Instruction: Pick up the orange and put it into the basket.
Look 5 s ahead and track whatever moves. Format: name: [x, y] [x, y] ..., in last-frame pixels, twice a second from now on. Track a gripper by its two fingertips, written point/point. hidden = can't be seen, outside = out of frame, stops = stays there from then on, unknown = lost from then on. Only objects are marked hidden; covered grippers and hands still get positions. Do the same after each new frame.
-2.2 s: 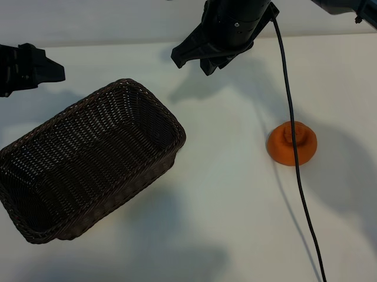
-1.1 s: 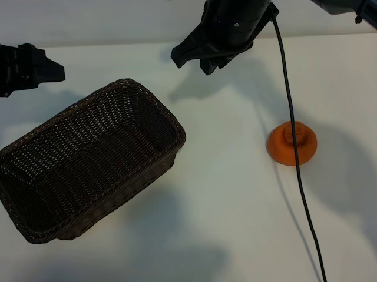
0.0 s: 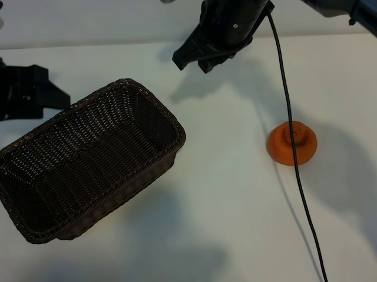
dark brown wicker basket: [88, 161] [88, 161] [88, 161] [88, 161] [88, 161] [88, 161] [94, 164] [105, 166] [116, 166] [114, 161] [115, 153]
robot's left gripper: [44, 113]/[69, 104] [3, 155]/[34, 142] outside outside/[7, 204] outside/[22, 201] [9, 218]/[34, 204] [27, 209]/[35, 205] [37, 205]/[44, 202] [43, 190]/[50, 187] [37, 179]/[45, 178] [41, 168]/[48, 166]
robot's right gripper: [203, 68]/[216, 60] [198, 80]/[221, 66] [199, 78]/[221, 63] [199, 78]/[221, 63] [199, 80]/[221, 64] [200, 81]/[222, 66] [199, 85]/[221, 71] stops

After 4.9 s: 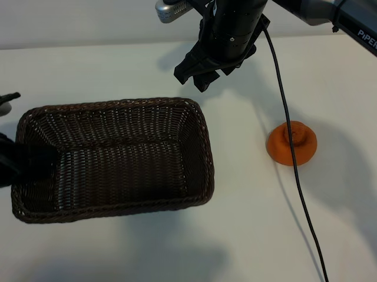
dark brown wicker basket: [113, 160] [123, 132] [136, 123] [138, 123] [137, 125] [135, 127] [136, 121] [139, 122] stops
robot's left gripper: [39, 174]/[46, 172] [55, 146]/[61, 145] [72, 140]/[78, 138] [77, 138]/[82, 136] [74, 135]/[79, 133] [73, 141]/[79, 139] [75, 137]/[81, 135] [72, 139]/[93, 130] [68, 147]/[91, 139] [39, 129]/[65, 122] [26, 113]/[54, 107]

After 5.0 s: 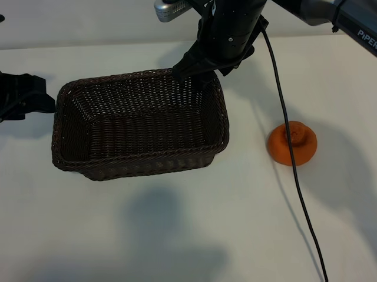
robot's left gripper: [26, 113]/[54, 107] [26, 113]/[54, 107] [26, 112]/[54, 106] [25, 111]/[53, 105] [25, 111]/[53, 105] [25, 110]/[53, 105] [25, 110]/[53, 105] [25, 111]/[53, 105] [25, 110]/[53, 104] [29, 105]/[56, 98] [36, 96]/[62, 88]
robot's right gripper: [197, 86]/[219, 73] [220, 58]/[244, 42] [258, 36]/[284, 24] [277, 95]/[301, 84] [287, 116]/[310, 107] [293, 133]/[316, 125] [285, 131]/[308, 125] [282, 132]/[306, 126] [278, 135]/[301, 129] [285, 150]/[300, 146] [289, 148]/[293, 147]

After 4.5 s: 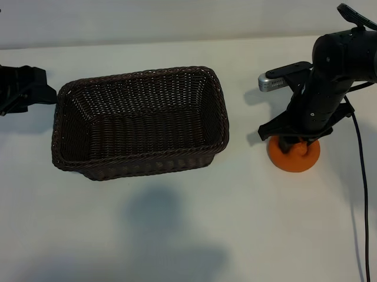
orange: [294, 150] [291, 141] [288, 133] [285, 124] [242, 89] [200, 92] [172, 111] [148, 130] [146, 134] [143, 137] [137, 139]
robot's left gripper: [29, 105]/[56, 98] [35, 97]/[61, 89] [39, 96]/[65, 88] [40, 97]/[65, 89] [40, 97]/[66, 88] [41, 97]/[66, 89] [44, 98]/[69, 90] stops
robot's right gripper: [284, 150]/[301, 146] [289, 148]/[293, 147] [290, 138]/[293, 138] [290, 116]/[293, 115] [249, 84]/[252, 84] [192, 79]/[195, 78] [177, 106]/[179, 105] [145, 126]/[147, 124] [146, 133]/[148, 131] [145, 130]/[148, 128] [134, 135]/[157, 118]

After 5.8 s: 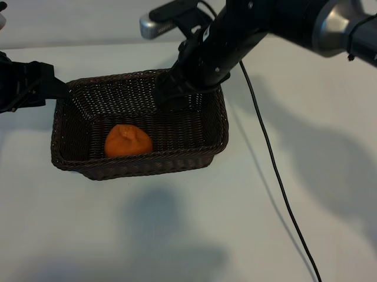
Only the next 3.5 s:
robot's right gripper: [161, 106]/[188, 90] [162, 97]/[188, 83] [165, 103]/[191, 90] [166, 99]/[193, 87] [174, 96]/[202, 85] stops

